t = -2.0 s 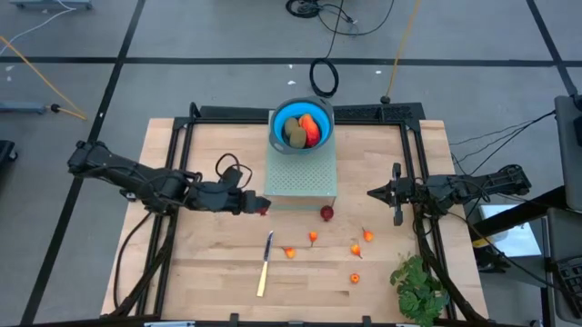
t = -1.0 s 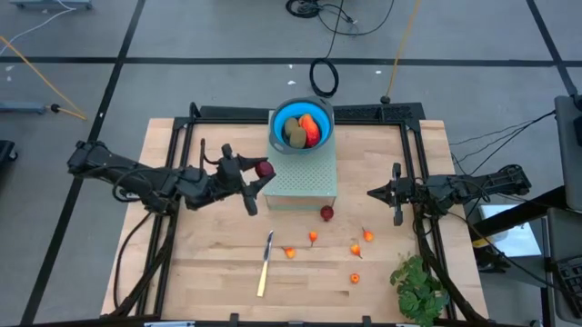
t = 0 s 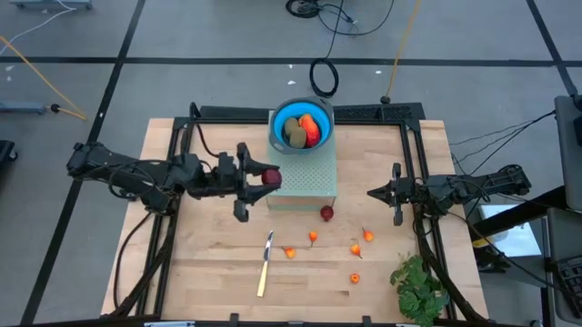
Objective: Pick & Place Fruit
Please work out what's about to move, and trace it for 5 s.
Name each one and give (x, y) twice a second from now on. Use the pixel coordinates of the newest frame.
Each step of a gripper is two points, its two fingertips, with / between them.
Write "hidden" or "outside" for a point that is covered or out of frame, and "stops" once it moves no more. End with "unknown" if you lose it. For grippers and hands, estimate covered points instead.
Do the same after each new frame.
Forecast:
red onion: (272, 179) (263, 191) (255, 192) (277, 161) (290, 141) (293, 129) (292, 125) (289, 127) (285, 131) (285, 132) hidden
robot's left gripper: (280, 168)/(280, 183) (272, 182)/(264, 198) (260, 189)/(249, 206) (280, 141)/(281, 152) (294, 135)/(301, 142) (295, 116)/(304, 124) (290, 117)/(299, 124) (287, 120)/(296, 126) (286, 124)/(295, 129) (286, 125)/(296, 131) (284, 115)/(299, 125)

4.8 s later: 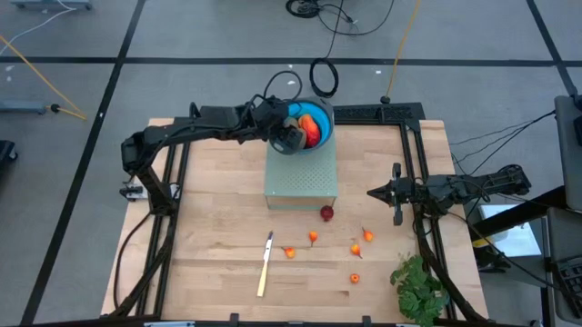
robot's left gripper: (283, 122)/(296, 130) (287, 104)/(302, 115) (295, 117)/(306, 130) (296, 128)/(308, 142) (301, 151)/(314, 167) (294, 161)/(305, 176) (265, 170)/(272, 186) (241, 177)/(244, 194) (231, 184)/(231, 202) (223, 183)/(222, 202) (221, 183)/(220, 201)
robot's right gripper: (367, 193)/(367, 193) (367, 193)/(367, 193) (367, 193)/(367, 193) (366, 194)/(366, 194) (359, 209)/(359, 209) (354, 221)/(354, 221) (346, 215)/(346, 215) (332, 214)/(332, 214) (323, 227)/(323, 227) (321, 232)/(321, 232) (335, 227)/(335, 227)

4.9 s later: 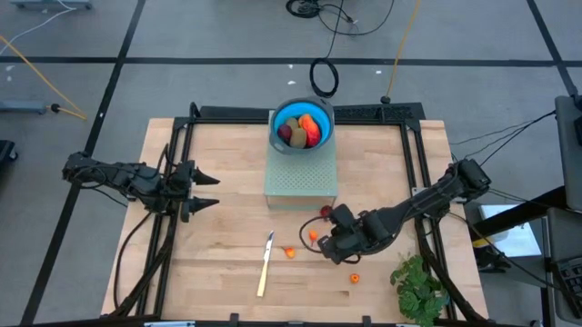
robot's right gripper: (336, 229)/(336, 229) (333, 222)/(333, 222) (327, 224)/(336, 221) (322, 219)/(337, 214) (322, 221)/(336, 218) (320, 216)/(333, 214) (320, 212)/(334, 210) (320, 210)/(334, 209) (320, 209)/(333, 208) (320, 210)/(334, 210) (322, 215)/(336, 214)

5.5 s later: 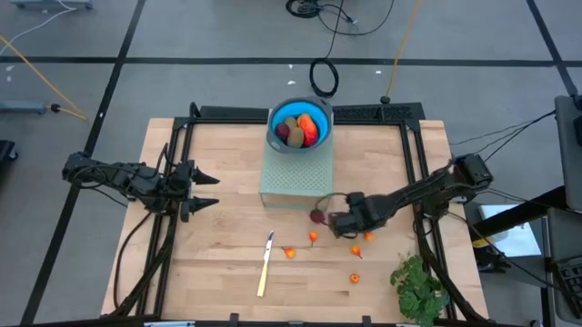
robot's left gripper: (221, 182)/(220, 201) (221, 182)/(220, 201) (221, 182)/(220, 201) (228, 185)/(227, 204) (238, 175)/(243, 193) (244, 183)/(250, 199) (244, 186)/(251, 201) stops
robot's right gripper: (343, 223)/(358, 222) (329, 230)/(342, 228) (315, 238)/(327, 234) (302, 247)/(311, 240) (303, 259)/(310, 249) (310, 266)/(316, 255) (317, 261)/(319, 257) (311, 245)/(310, 244) (321, 239)/(319, 231) (324, 239)/(317, 226) (325, 232)/(314, 225)

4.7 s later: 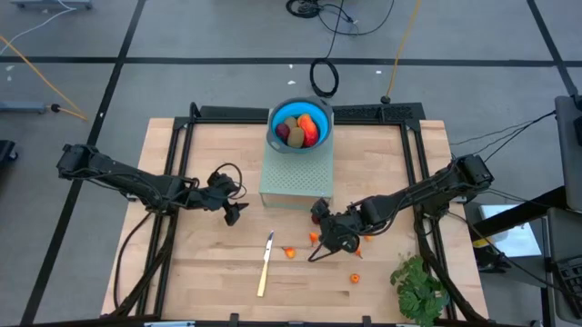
small red onion: (318, 218) hidden hidden (304, 211) stops
robot's left gripper: (242, 189)/(249, 204) (241, 187)/(250, 202) (242, 189)/(249, 204) (241, 189)/(249, 204) (243, 189)/(251, 204) (252, 192)/(258, 207) (255, 196)/(259, 212) (254, 195)/(258, 213) (253, 199)/(257, 218) (254, 202)/(257, 222) (278, 214)/(284, 235)
robot's right gripper: (324, 234)/(315, 223) (325, 230)/(313, 225) (324, 214)/(312, 213) (324, 216)/(312, 214) (323, 221)/(311, 218) (323, 231)/(314, 223) (318, 248)/(316, 233) (308, 252)/(311, 237) (314, 269)/(319, 256) (319, 265)/(320, 263) (340, 245)/(340, 245)

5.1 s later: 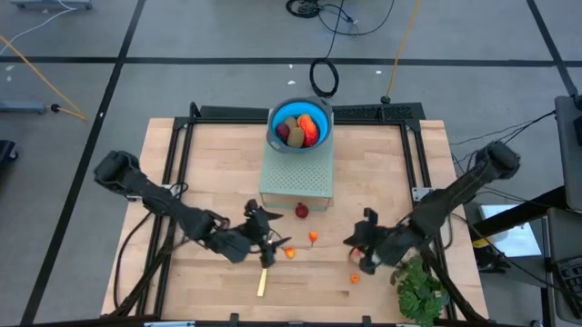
robot's left gripper: (284, 216)/(291, 238) (300, 224)/(312, 242) (302, 223)/(318, 233) (300, 209)/(317, 216) (299, 206)/(316, 212) (298, 207)/(315, 213) (296, 208)/(313, 215) (296, 212)/(313, 219) (297, 213)/(312, 218) (304, 220)/(312, 223) (305, 229)/(317, 235)
robot's right gripper: (344, 242)/(344, 242) (362, 229)/(362, 229) (371, 221)/(371, 221) stops

